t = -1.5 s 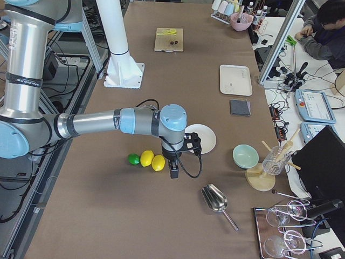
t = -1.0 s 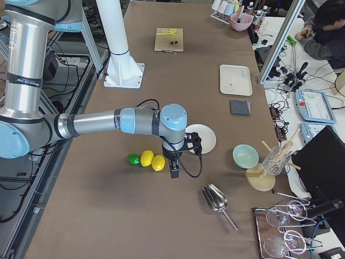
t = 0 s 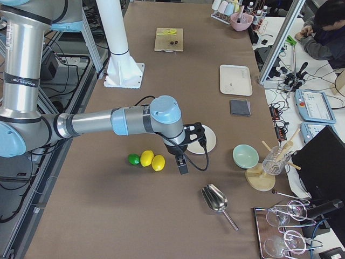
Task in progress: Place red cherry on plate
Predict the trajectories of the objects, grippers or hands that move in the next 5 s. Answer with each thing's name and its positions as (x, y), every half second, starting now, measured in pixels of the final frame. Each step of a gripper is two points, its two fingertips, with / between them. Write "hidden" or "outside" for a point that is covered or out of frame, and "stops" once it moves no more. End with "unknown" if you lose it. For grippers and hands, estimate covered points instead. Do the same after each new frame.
round white plate: (199, 139) (199, 139) (199, 139) (199, 139) (199, 139) (199, 139) (199, 139) (200, 128) (203, 114) (205, 100) (198, 88)
robot's right gripper: (180, 152)/(185, 171) (181, 151)/(185, 170) (182, 149)/(185, 169) (190, 147)/(192, 164) (196, 147)/(196, 161) (196, 145)/(195, 155) (192, 150)/(192, 156) (193, 151)/(193, 152) (197, 136)/(197, 137) (199, 108)/(199, 108) (189, 85)/(189, 86)

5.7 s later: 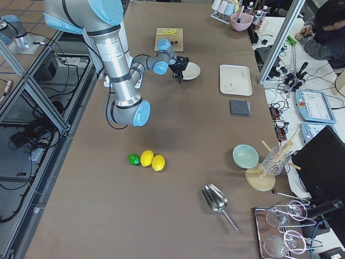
dark red cherry pair: (174, 43) (174, 43) (174, 43) (174, 43) (174, 43) (174, 43) (174, 43) (174, 43) (177, 47) (184, 55) (187, 61)
robot's left gripper: outside outside (194, 7)/(193, 8) (186, 22)/(185, 24) (177, 37)/(176, 41) (174, 43)/(173, 46) (173, 45)/(172, 47) (173, 45)/(173, 45) (175, 45)/(174, 46) (181, 55)/(181, 55) (188, 63)/(188, 63)
robot's right gripper: (183, 77)/(183, 78) (191, 69)/(188, 79) (201, 81)/(199, 92) (206, 100)/(206, 113) (206, 120)/(207, 135) (206, 126)/(207, 141) (206, 126)/(208, 142) (206, 126)/(208, 142) (205, 127)/(206, 143) (204, 129)/(206, 145) (204, 130)/(205, 146)

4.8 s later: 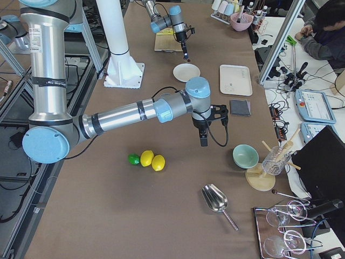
dark red cherry pair: (187, 59) (187, 63) (187, 67) (188, 71) stops
robot's left gripper: (186, 60)/(186, 60) (188, 63)/(188, 64) (190, 52)/(191, 55) (202, 22)/(201, 28) outside/(202, 4) outside outside/(189, 1) stops
robot's right gripper: (204, 129)/(205, 146) (202, 131)/(203, 148) (195, 141)/(196, 158) (183, 153)/(186, 172) (179, 160)/(181, 178) (178, 161)/(181, 180) (178, 161)/(181, 180) (178, 162)/(180, 181) (178, 163)/(180, 182) (177, 165)/(179, 184) (178, 166)/(179, 185)

